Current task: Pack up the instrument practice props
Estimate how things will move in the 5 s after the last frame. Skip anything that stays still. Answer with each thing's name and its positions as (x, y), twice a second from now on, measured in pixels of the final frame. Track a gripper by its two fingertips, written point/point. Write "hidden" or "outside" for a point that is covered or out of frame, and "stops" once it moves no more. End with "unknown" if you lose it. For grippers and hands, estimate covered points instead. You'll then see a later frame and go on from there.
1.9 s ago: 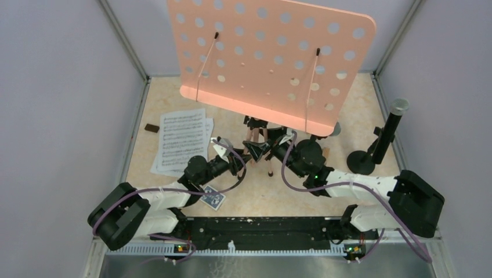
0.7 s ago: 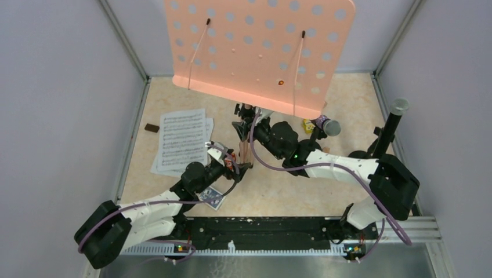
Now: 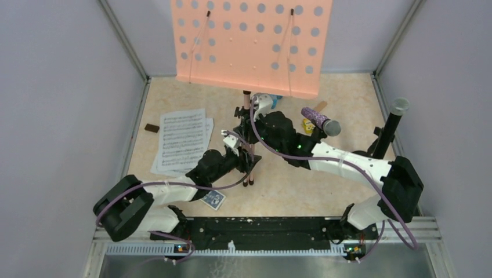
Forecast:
pink perforated music stand: (251, 63) (230, 81) (241, 114) (247, 117) (252, 118) stops
purple glitter microphone: (321, 121) (321, 121) (321, 121) (321, 121) (321, 121) (321, 121) hidden (322, 122) (323, 124) (320, 125) (306, 130)
black round-base microphone stand: (311, 145) (311, 145) (311, 145) (311, 145) (311, 145) (311, 145) (311, 145) (311, 145) (311, 145) (311, 145) (294, 151)
robot's left gripper: (251, 150)/(261, 156) (236, 166)/(245, 170) (235, 175)/(245, 178) (240, 174)/(249, 177) (246, 169)/(260, 174) (233, 162)/(251, 165) (220, 156)/(239, 160) (226, 158)/(245, 162) stops
robot's right gripper: (235, 128)/(244, 124) (221, 136)/(230, 134) (230, 147)/(239, 148) (236, 146)/(245, 147) (257, 130)/(274, 128) (264, 131)/(281, 124) (280, 111)/(299, 102) (298, 114)/(320, 108) (305, 128)/(326, 122) (315, 128)/(325, 125) (302, 133)/(312, 129)

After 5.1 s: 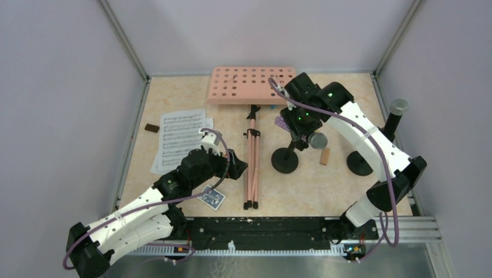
purple glitter microphone: (301, 132) (285, 127) (279, 127) (277, 127) (277, 127) (277, 127) (277, 127) (277, 125) (277, 125) (276, 126) (274, 122)
black round-base microphone stand: (288, 154) (276, 148) stops
robot's left gripper: (229, 160)/(247, 164) (232, 159)/(249, 164) (236, 157)/(253, 163) (233, 140)/(249, 157) (252, 126)/(261, 151) (265, 119)/(272, 141) (264, 115)/(270, 130) (267, 117)/(271, 129) (268, 119)/(271, 128) stops
robot's right gripper: (296, 137)/(305, 132) (279, 133)/(289, 127) (270, 128)/(289, 117) (301, 137)/(321, 123) (300, 162)/(317, 143) (291, 160)/(307, 143) (283, 162)/(298, 146) (279, 160)/(294, 142) (281, 151)/(296, 134) (277, 141)/(289, 125) (280, 136)/(282, 133)

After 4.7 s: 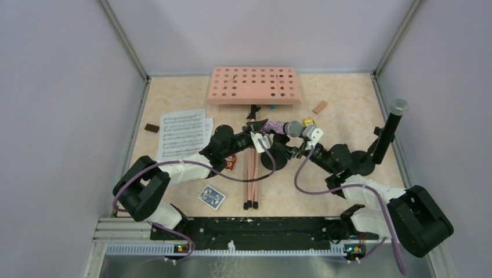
purple glitter microphone: (276, 127) (273, 118) (234, 105) (225, 134) (233, 140) (238, 143) (235, 144) (240, 142) stops
robot's left gripper: (269, 121)/(272, 130) (261, 118)/(266, 126) (227, 122)/(236, 125) (213, 158)/(222, 159) (231, 151)/(240, 152) (235, 155)/(243, 154) (230, 156)/(238, 155) (231, 151)/(250, 149) (224, 148)/(245, 145) (227, 149)/(246, 151) (225, 150)/(244, 153)
robot's right gripper: (277, 140)/(286, 128) (279, 137)/(282, 133) (282, 136)/(286, 131) (280, 139)/(290, 128) (282, 140)/(296, 126) (285, 142)/(299, 127) (286, 141)/(300, 127) (289, 140)/(304, 126) (300, 126)/(318, 115) (288, 131)/(304, 120) (279, 134)/(289, 125)

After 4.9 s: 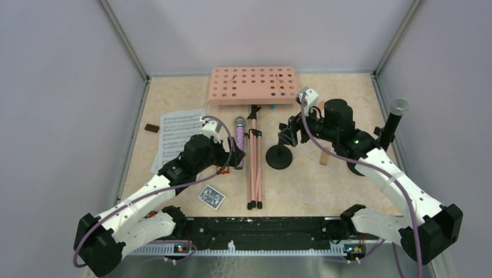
black round-base microphone stand: (281, 149) (280, 148) (292, 131) (305, 118) stops
small yellow owl figure: hidden hidden (312, 126) (321, 123) stops
robot's left gripper: (225, 150)/(244, 153) (224, 153)/(243, 155) (222, 153)/(241, 156) (220, 154)/(239, 157) (229, 142)/(248, 150) (300, 147)/(316, 164) (352, 134)/(370, 152) (312, 148)/(330, 162) (287, 145)/(308, 159) (283, 148)/(304, 162) (278, 149)/(298, 161)
robot's right gripper: (279, 133)/(289, 124) (282, 128)/(284, 126) (293, 109)/(296, 108) (309, 96)/(319, 95) (314, 88)/(337, 87) (354, 88)/(380, 86) (358, 95)/(383, 96) (362, 114)/(391, 122) (379, 124)/(406, 137) (373, 127)/(396, 137) (380, 130)/(390, 134)

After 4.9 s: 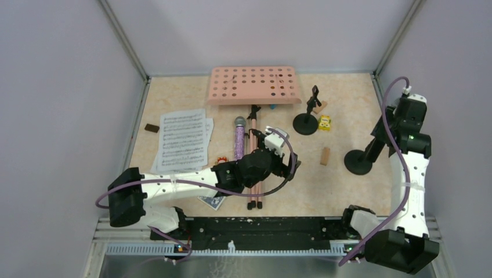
black microphone with silver head: (385, 130) (370, 112) (333, 115) (289, 132) (281, 139) (279, 135) (278, 132) (278, 131) (276, 133) (275, 134) (282, 119)
black round-base microphone stand: (364, 154) (338, 137) (308, 142) (282, 157) (276, 159) stops
robot's left gripper: (279, 149)/(300, 162) (248, 145)/(270, 156) (230, 149)/(250, 162) (235, 154)/(253, 172) (240, 161)/(255, 182) (243, 162)/(257, 185) (239, 141)/(255, 160) (252, 145)/(261, 169) (259, 135)/(269, 157) (269, 137)/(273, 151) (274, 141)/(275, 148)
robot's right gripper: (379, 130)/(389, 134) (368, 103)/(379, 105) (315, 123)/(322, 119) (282, 139)/(285, 130) (275, 149)/(276, 139) (275, 148)/(278, 129) (273, 140)/(278, 121) (271, 132)/(274, 123) (269, 135)/(271, 128) (270, 139)/(271, 131) (273, 127)/(276, 119)

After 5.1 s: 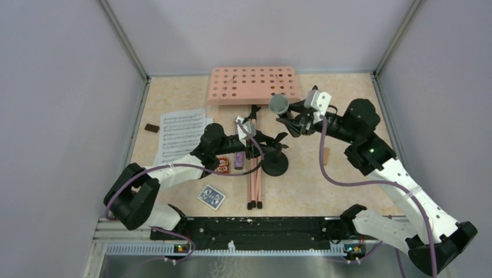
black microphone with silver head: (285, 114) (297, 91) (273, 97) (231, 138) (228, 159) (230, 155) (233, 151) (231, 150) stops
robot's left gripper: (274, 141)/(275, 148) (271, 134)/(276, 153) (234, 120)/(251, 135) (172, 147)/(194, 146) (162, 157)/(184, 152) (161, 158)/(183, 152) (161, 158)/(183, 152) (161, 158)/(183, 153) (161, 158)/(184, 153) (175, 152)/(199, 152) (185, 147)/(209, 149)
robot's right gripper: (277, 116)/(281, 107) (298, 84)/(304, 78) (267, 90)/(273, 85) (222, 130)/(228, 127) (222, 149)/(228, 147) (224, 143)/(230, 142) (231, 139)/(237, 139) (227, 139)/(236, 138) (226, 137)/(237, 135) (224, 138)/(233, 129) (281, 111)/(289, 103)

